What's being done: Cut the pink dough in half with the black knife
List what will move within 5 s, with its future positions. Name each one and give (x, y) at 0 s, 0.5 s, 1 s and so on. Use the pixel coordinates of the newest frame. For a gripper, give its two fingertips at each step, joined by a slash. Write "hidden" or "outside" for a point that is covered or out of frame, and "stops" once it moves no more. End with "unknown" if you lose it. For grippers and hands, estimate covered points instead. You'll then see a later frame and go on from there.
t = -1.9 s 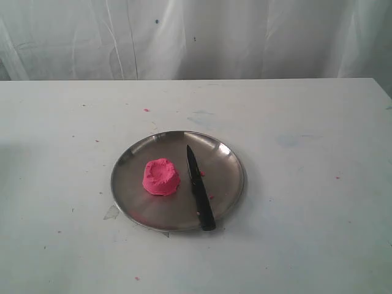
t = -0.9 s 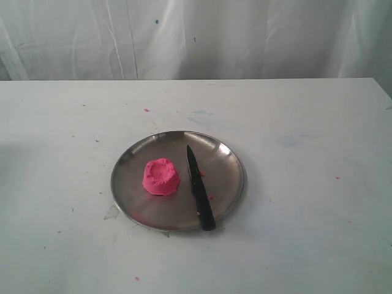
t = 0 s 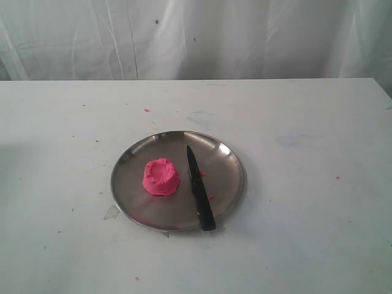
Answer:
robot's right gripper: outside outside outside outside (328, 152)/(328, 152) (271, 190)/(271, 190) (276, 194)/(276, 194) (270, 199)/(270, 199) (261, 197)/(261, 197) (227, 181)/(227, 180) (215, 191)/(221, 190)

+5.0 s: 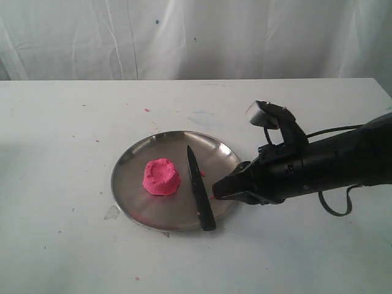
black knife: (199, 189) (199, 189) (199, 189) (199, 189) (199, 189) (199, 189) (199, 189) (198, 189) (193, 190) (188, 192) (189, 187)
pink dough: (161, 177) (161, 177) (161, 177) (161, 177) (161, 177) (161, 177) (161, 177) (161, 177) (161, 177) (159, 178) (153, 183)
robot's right gripper: (212, 193)/(220, 192) (201, 205)/(220, 202) (197, 200)/(215, 199) (192, 202)/(210, 201) (191, 196)/(209, 199) (188, 201)/(206, 206) (187, 197)/(205, 202) (182, 202)/(200, 208) (181, 204)/(196, 210) (186, 207)/(193, 209) (195, 198)/(201, 200)

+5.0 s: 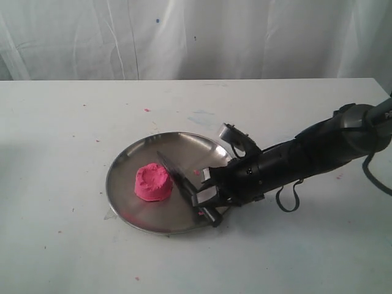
black knife: (188, 190) (205, 140) (205, 143) (205, 144) (205, 138) (208, 139) (205, 138) (197, 140) (195, 140) (189, 140) (183, 144)
robot's left gripper: outside outside outside outside outside outside outside outside (43, 200)/(45, 201) (94, 158)/(96, 159) (142, 146)/(143, 147)
robot's right gripper: (192, 201)/(198, 203) (211, 159)/(218, 158) (216, 153)/(223, 150) (219, 168)/(225, 165) (216, 162)/(223, 160) (217, 161)/(225, 160) (214, 161)/(222, 160) (207, 164)/(215, 163) (207, 164)/(214, 163) (201, 164)/(208, 162) (197, 164)/(204, 163)

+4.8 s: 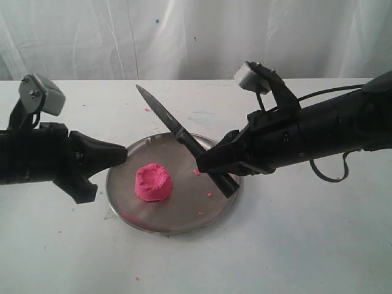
black knife: (186, 140) (179, 149) (172, 157) (187, 161) (192, 176) (184, 184) (180, 188) (178, 191) (176, 194) (184, 183) (183, 180)
robot's left gripper: (126, 154)/(128, 155) (156, 154)/(158, 155) (160, 150)/(161, 151) (162, 147)/(163, 149) (148, 123)/(150, 124) (136, 105)/(138, 106) (136, 105)/(138, 106) (86, 73)/(89, 74) (116, 116)/(118, 117) (131, 128)/(133, 130) (140, 127)/(142, 128)
robot's right gripper: (198, 164)/(205, 163) (186, 176)/(193, 174) (179, 188)/(187, 185) (193, 192)/(201, 190) (208, 199)/(215, 195) (194, 213)/(201, 208) (193, 211)/(201, 206) (188, 220)/(196, 215) (188, 220)/(196, 214) (190, 215)/(198, 210) (194, 200)/(202, 194)

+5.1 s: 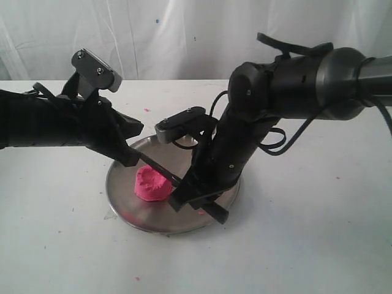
black knife: (179, 183) (180, 185) (178, 189) (178, 191) (178, 191) (178, 191) (178, 191) (178, 193) (178, 195) stops
robot's left gripper: (140, 128)/(142, 129) (142, 128)/(144, 129) (145, 151)/(147, 152) (127, 141)/(129, 141) (135, 154)/(136, 154) (138, 153)/(139, 153) (146, 159)/(147, 159) (147, 161)/(148, 161) (146, 162)/(147, 162) (146, 162)/(147, 162) (131, 140)/(133, 140)
robot's right gripper: (192, 204)/(200, 198) (194, 207)/(201, 201) (191, 212)/(199, 206) (191, 212)/(199, 206) (191, 212)/(199, 206) (191, 212)/(199, 206) (191, 212)/(199, 206) (191, 213)/(199, 206) (192, 217)/(199, 211) (190, 215)/(198, 209) (187, 214)/(194, 209)

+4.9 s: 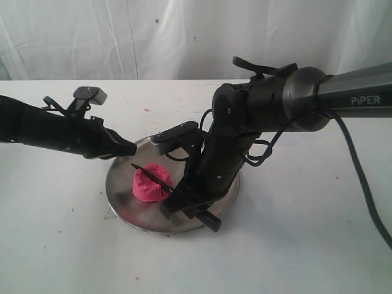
black knife: (175, 194) (175, 194) (175, 194) (175, 194) (176, 198) (178, 203) (184, 206) (195, 208) (201, 211) (190, 214) (193, 210)
robot's left gripper: (136, 150)/(138, 151) (133, 146)/(135, 146) (136, 153)/(137, 153) (137, 166)/(138, 166) (139, 163)/(140, 163) (130, 134)/(132, 134) (128, 130)/(129, 131) stops
robot's right gripper: (187, 214)/(195, 209) (186, 214)/(194, 208) (186, 214)/(194, 208) (186, 214)/(194, 208) (188, 220)/(195, 214) (189, 223)/(197, 217) (197, 231)/(204, 225) (218, 236)/(225, 229) (217, 237)/(224, 230) (205, 241)/(212, 234) (209, 235)/(216, 228)

